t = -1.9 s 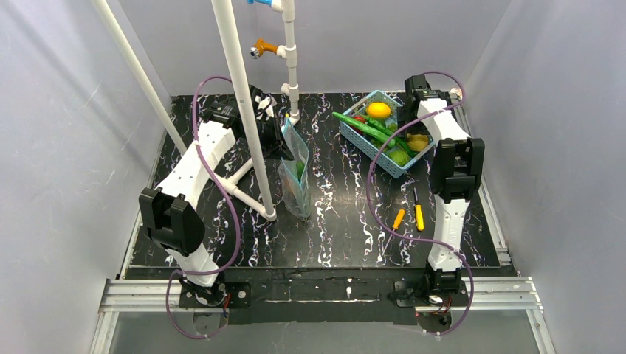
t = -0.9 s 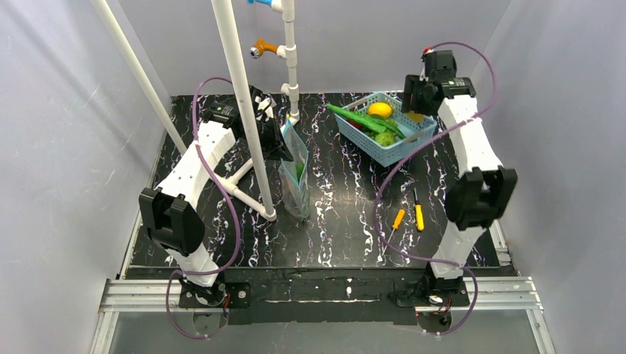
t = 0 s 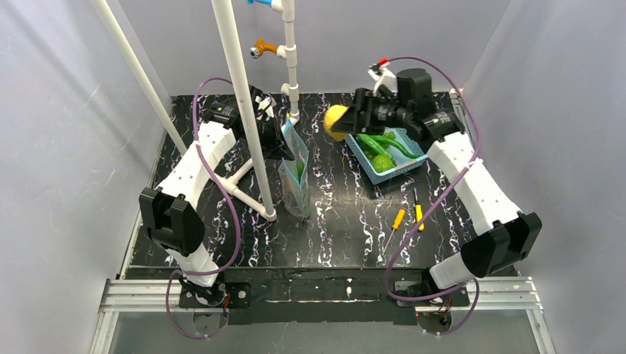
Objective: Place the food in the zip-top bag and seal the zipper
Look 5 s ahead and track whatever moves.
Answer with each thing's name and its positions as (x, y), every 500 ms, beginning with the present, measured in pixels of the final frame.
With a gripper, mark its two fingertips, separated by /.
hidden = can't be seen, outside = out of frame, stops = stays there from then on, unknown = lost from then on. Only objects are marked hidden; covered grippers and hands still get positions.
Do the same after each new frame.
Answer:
round golden fruit: (337, 122) (293, 144) (300, 149) (307, 155) (305, 168) (300, 190) stops
green chili pepper: (393, 142) (393, 142) hidden hidden hidden hidden (393, 142) (394, 141) (395, 140) (394, 140) (391, 128)
robot's right gripper: (332, 127)/(345, 128) (290, 153)/(300, 150) (291, 159)/(303, 155) (304, 169)/(320, 165) (299, 162)/(321, 155) (308, 160)/(330, 154) (340, 142)/(359, 144) (374, 129)/(396, 135) (387, 130)/(402, 127) (390, 141)/(404, 137) (389, 147)/(394, 146)

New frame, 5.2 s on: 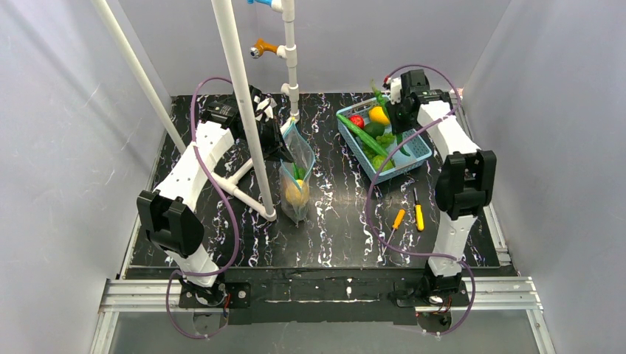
red tomato: (356, 122) (356, 122) (356, 122) (356, 122) (356, 122) (357, 124) (356, 127) (357, 125) (366, 97) (340, 134) (300, 152)
green chili pepper: (390, 117) (393, 106) (392, 128) (393, 137) (393, 138) (394, 139) (393, 137) (393, 136) (393, 136) (393, 136) hidden
robot's right gripper: (393, 132)/(399, 131) (395, 122)/(401, 121) (393, 135)/(410, 133) (370, 124)/(383, 131) (361, 105)/(374, 112) (347, 119)/(366, 121) (346, 125)/(361, 123) (353, 111)/(367, 109) (358, 104)/(372, 106) (319, 136)/(331, 135) (294, 157)/(309, 151)

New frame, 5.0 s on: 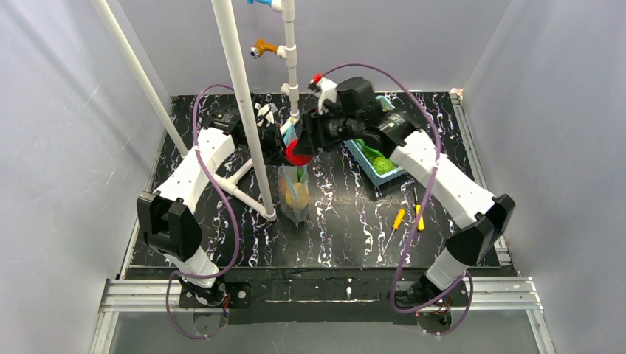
red tomato: (299, 153) (299, 166) (298, 174) stops
long green cucumber: (364, 142) (364, 142) (364, 142) (364, 142) (364, 142) (364, 142) (364, 142) (366, 143) (364, 140) (353, 124) (341, 107)
robot's right gripper: (294, 151)/(307, 145) (307, 150)/(323, 143) (288, 145)/(311, 135) (312, 133)/(338, 126) (359, 130)/(382, 128) (373, 113)/(389, 110) (360, 129)/(375, 124) (336, 126)/(351, 115) (333, 130)/(346, 119) (344, 114)/(344, 113) (355, 54)/(356, 54)

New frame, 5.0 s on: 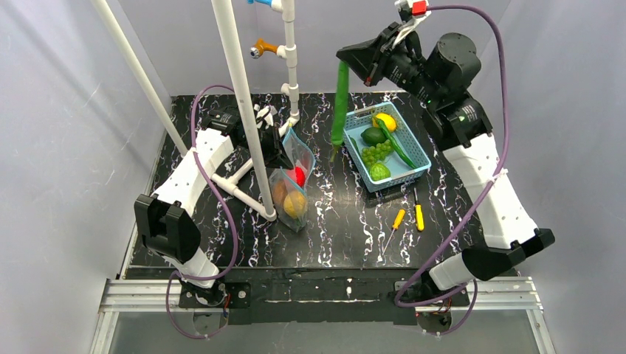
clear zip-top bag: (292, 180) (293, 181) (295, 184) (298, 187) (302, 191) (306, 199) (307, 199) (307, 199) (306, 198) stops
round golden fruit: (294, 204) (296, 204) (296, 207) (297, 209) (299, 211) (305, 217) stops
red tomato: (296, 177) (297, 178) (298, 180) (298, 182) (300, 185) (305, 191) (306, 192) (307, 192) (304, 195) stops
long green cucumber: (340, 106) (308, 122) (308, 152) (308, 179) (312, 186) (319, 193) (320, 193) (321, 194) (318, 191) (316, 189) (313, 184)
brown potato: (280, 194) (281, 193) (283, 196) (285, 199) (288, 203) (292, 206) (293, 207) (293, 208) (290, 210) stops
robot's right gripper: (339, 50)/(339, 50) (296, 73)/(296, 73) (291, 129)/(291, 129) (302, 140)/(302, 139) (303, 139)/(303, 139) (300, 153)/(305, 152) (296, 149)/(316, 141) (305, 156)/(318, 150) (312, 164)/(318, 161) (299, 171)/(299, 170) (301, 153)/(307, 150)

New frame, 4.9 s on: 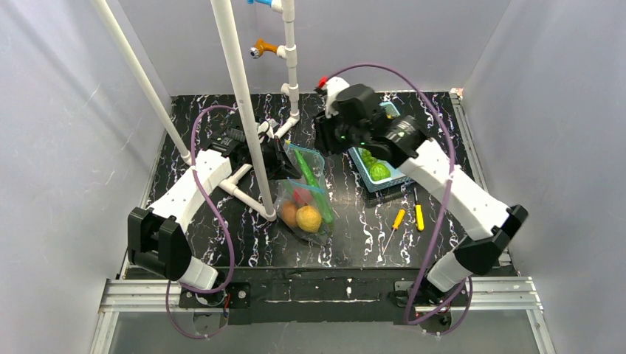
round golden fruit: (309, 218) (301, 210) (303, 207) stops
red tomato: (302, 197) (299, 189) (304, 185) stops
long green cucumber: (314, 186) (311, 176) (314, 175) (315, 175) (319, 173) (321, 172) (319, 176) (319, 177) stops
green chili pepper: hidden (395, 143) (395, 143) (395, 143) (395, 143) (395, 143) (390, 129) (382, 93) (322, 114) (318, 137) (312, 132)
brown potato: (290, 213) (285, 199) (291, 196) stops
robot's left gripper: (300, 175)/(300, 175) (300, 165)/(300, 165) (302, 161)/(302, 161) (302, 164)/(302, 164) (309, 163)/(309, 163) (310, 164)/(310, 164) (308, 167)/(308, 167) (307, 168)/(307, 168) stops
robot's right gripper: (314, 145)/(325, 139) (355, 137)/(376, 134) (380, 124)/(394, 125) (389, 124)/(402, 124) (387, 133)/(403, 134) (390, 138)/(401, 137) (389, 146)/(394, 145) (396, 112)/(401, 112) (347, 101)/(351, 102) (311, 125)/(314, 125) (315, 148)/(319, 149)

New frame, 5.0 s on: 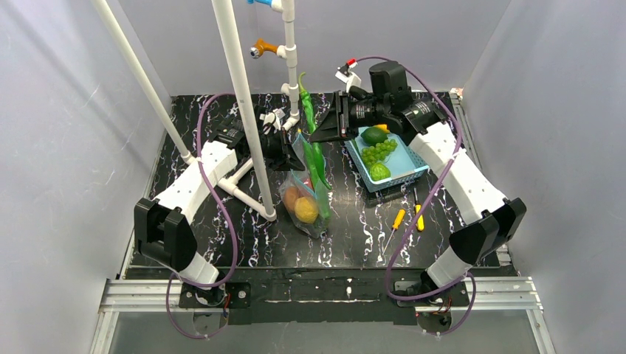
green chili pepper: (312, 132) (307, 116) (305, 114) (315, 100) (313, 107) (301, 135) (298, 145) (298, 147) (304, 145) (307, 148) (306, 166)
robot's right gripper: (310, 139)/(313, 140) (304, 115)/(307, 112) (300, 120)/(303, 118) (309, 116)/(313, 113) (301, 121)/(304, 119) (294, 149)/(308, 142) (299, 116)/(322, 102) (284, 109)/(302, 100) (300, 112)/(302, 111) (312, 118)/(314, 118) (316, 143)/(322, 142)

